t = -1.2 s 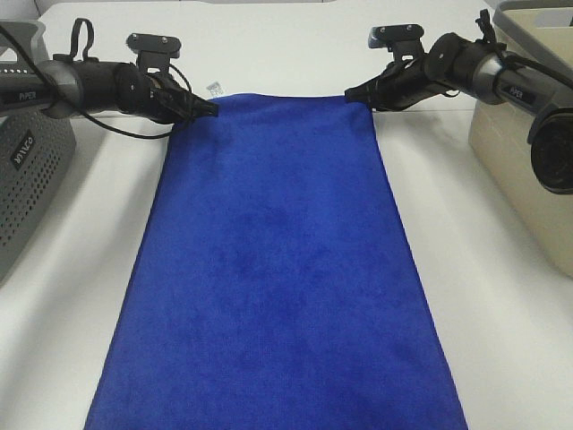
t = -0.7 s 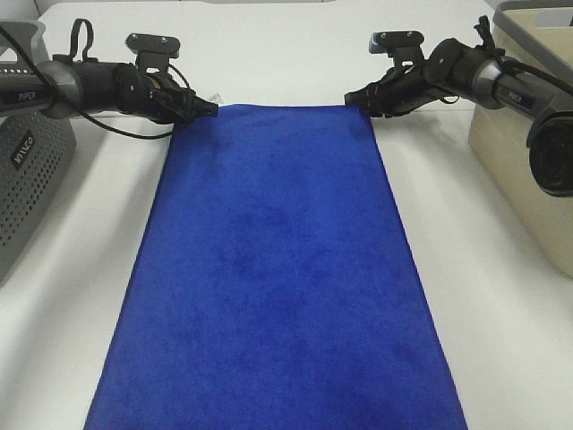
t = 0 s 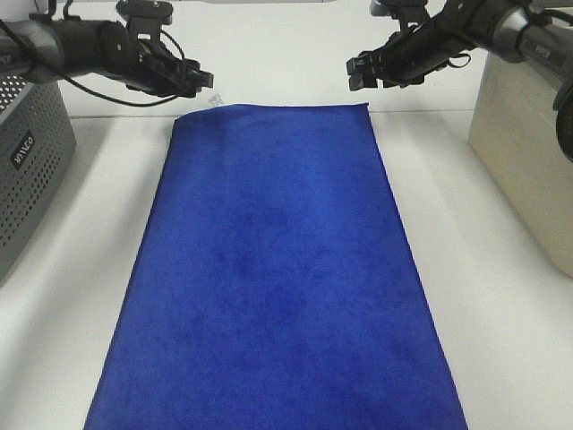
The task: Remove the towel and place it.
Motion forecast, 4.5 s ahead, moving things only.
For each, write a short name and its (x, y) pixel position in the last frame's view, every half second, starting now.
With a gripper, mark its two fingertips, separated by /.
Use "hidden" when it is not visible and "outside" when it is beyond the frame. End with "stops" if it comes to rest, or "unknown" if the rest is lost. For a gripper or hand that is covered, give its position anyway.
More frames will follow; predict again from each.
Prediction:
left gripper: (212, 80)/(195, 91) (158, 54)/(111, 51) outside outside outside outside outside outside outside outside
right gripper: (348, 67)/(351, 85) (367, 49)/(403, 54) outside outside outside outside outside outside outside outside

